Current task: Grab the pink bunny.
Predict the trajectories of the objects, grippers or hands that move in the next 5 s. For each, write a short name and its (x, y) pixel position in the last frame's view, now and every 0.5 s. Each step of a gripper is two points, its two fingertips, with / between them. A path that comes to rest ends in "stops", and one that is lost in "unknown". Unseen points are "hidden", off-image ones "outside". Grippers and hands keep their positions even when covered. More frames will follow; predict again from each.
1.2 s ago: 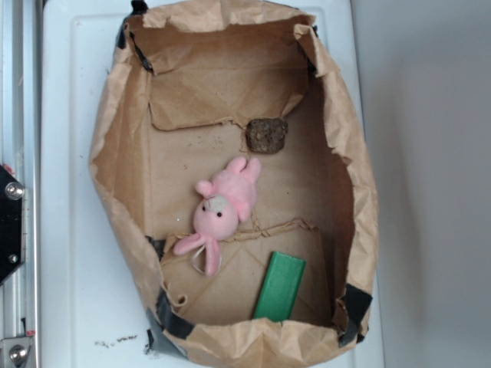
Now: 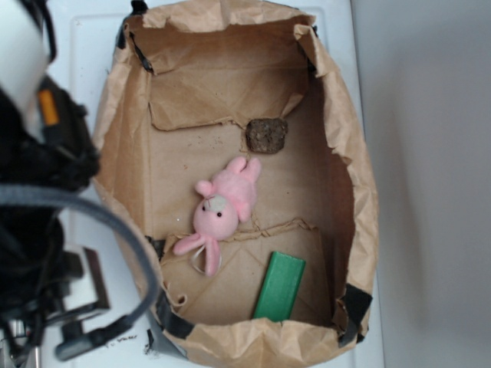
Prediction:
pink plush bunny: (222, 209) (222, 209) (222, 209) (222, 209) (222, 209) (222, 208) (223, 207) (223, 206) (228, 201) (226, 196) (216, 195)
black robot gripper: (75, 280)/(71, 142) (170, 261)/(164, 130) (265, 241)/(257, 119) (259, 242)/(248, 123) (230, 247)/(202, 142) (227, 245)/(190, 154) (241, 237)/(199, 160) (254, 230)/(209, 167) (255, 218)/(221, 177) (243, 209)/(224, 182) (231, 207)/(219, 178)

